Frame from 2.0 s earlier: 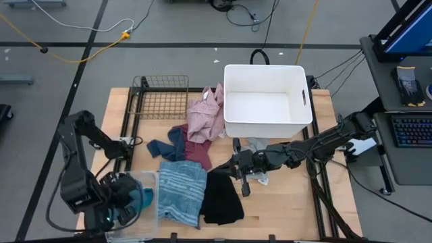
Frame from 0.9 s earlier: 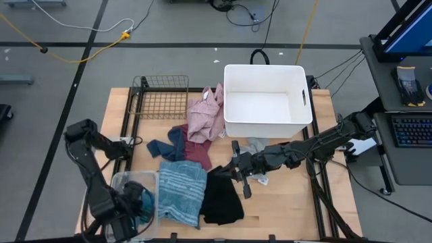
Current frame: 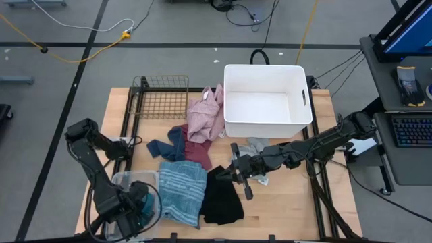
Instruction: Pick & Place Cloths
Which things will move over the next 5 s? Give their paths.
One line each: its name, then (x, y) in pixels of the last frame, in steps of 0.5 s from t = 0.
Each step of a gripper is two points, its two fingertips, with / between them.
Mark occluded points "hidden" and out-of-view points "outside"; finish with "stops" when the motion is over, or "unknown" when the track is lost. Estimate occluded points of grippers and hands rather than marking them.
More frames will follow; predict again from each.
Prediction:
robot's left gripper: (136, 203)/(136, 203) (138, 201)/(138, 201) (139, 204)/(139, 205) (139, 208)/(140, 210) (135, 206)/(139, 215) (150, 198)/(152, 204) (171, 175)/(171, 175) (180, 149)/(181, 151) (180, 142)/(187, 147) (182, 143)/(191, 148) (174, 138)/(182, 143)
robot's right gripper: (216, 178)/(216, 178) (216, 178)/(216, 178) (216, 178)/(216, 178) (216, 178)/(216, 178) (216, 178)/(216, 178) (216, 178)/(216, 178) (218, 177)/(218, 177) (245, 175)/(245, 175) (266, 173)/(266, 173) (275, 169)/(275, 169) (277, 165)/(277, 165)

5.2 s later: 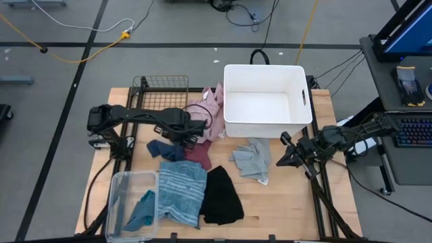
navy blue sock: (169, 146) (169, 146) (169, 146) (169, 146) (171, 141) (178, 135) (170, 147) (156, 165) (136, 180) (125, 199) (123, 207)
robot's left gripper: (169, 138)/(178, 142) (171, 142)/(180, 146) (174, 146)/(178, 148) (178, 148)/(178, 148) (171, 138)/(171, 138) (170, 121)/(170, 121) (163, 137)/(163, 137) (156, 156)/(156, 156) (132, 176)/(132, 176) (116, 198)/(116, 198) (119, 198)/(119, 198)

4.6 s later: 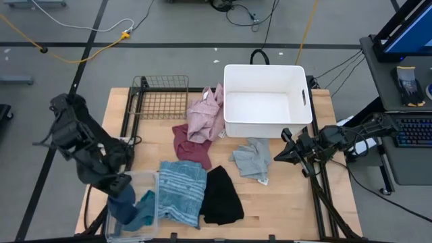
navy blue sock: (123, 203) (124, 209) (130, 209) (133, 207) (135, 206) (137, 204) stops
robot's left gripper: (116, 197)/(116, 197) (121, 199)/(121, 199) (128, 199)/(128, 199) (129, 199)/(130, 199) (130, 199)/(131, 199) (126, 197)/(133, 202) (122, 192)/(130, 197) (150, 177)/(153, 181) (172, 161)/(173, 167) (190, 156)/(191, 163) (194, 137)/(196, 145)

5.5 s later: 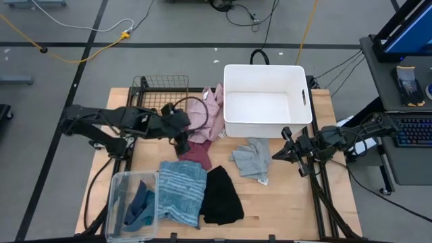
maroon cloth: (192, 147) (192, 147) (192, 147) (192, 147) (192, 147) (192, 147) (192, 147) (194, 148) (195, 143) (195, 136) (192, 131)
robot's left gripper: (191, 124)/(194, 131) (193, 137)/(196, 143) (193, 149)/(197, 155) (192, 154)/(198, 159) (189, 150)/(199, 156) (190, 151)/(200, 156) (191, 153)/(201, 158) (196, 155)/(197, 156) (197, 146)/(197, 146) (191, 131)/(191, 131) (185, 127)/(185, 127)

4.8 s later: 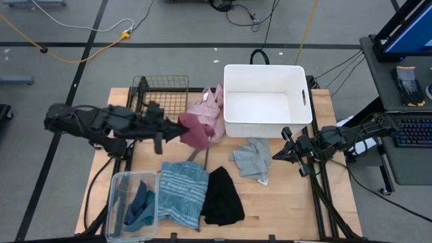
maroon cloth: (195, 132) (188, 130) (182, 128) (172, 81) (167, 79) (154, 70) (162, 72) (170, 86) (169, 98) (169, 103) (169, 104)
robot's left gripper: (190, 128)/(190, 128) (175, 135)/(175, 135) (176, 120)/(176, 120) (166, 76)/(166, 76) (160, 71)/(160, 71) (147, 65)/(147, 65) (157, 67)/(157, 67) (169, 80)/(169, 80) (165, 95)/(165, 95) (169, 101)/(171, 102) (169, 103)/(177, 106)

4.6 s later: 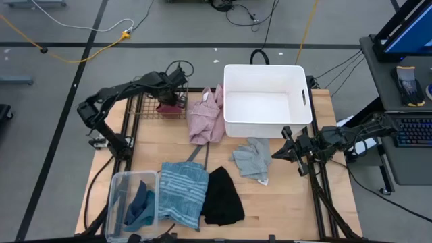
robot's left gripper: (169, 102)/(172, 102) (170, 104)/(179, 107) (181, 111)/(188, 115) (201, 135)/(206, 144) (212, 167)/(215, 179) (216, 171)/(220, 184) (219, 167)/(222, 180) (220, 168)/(224, 180) (219, 171)/(222, 183) (217, 172)/(220, 184) (220, 180)/(221, 184)

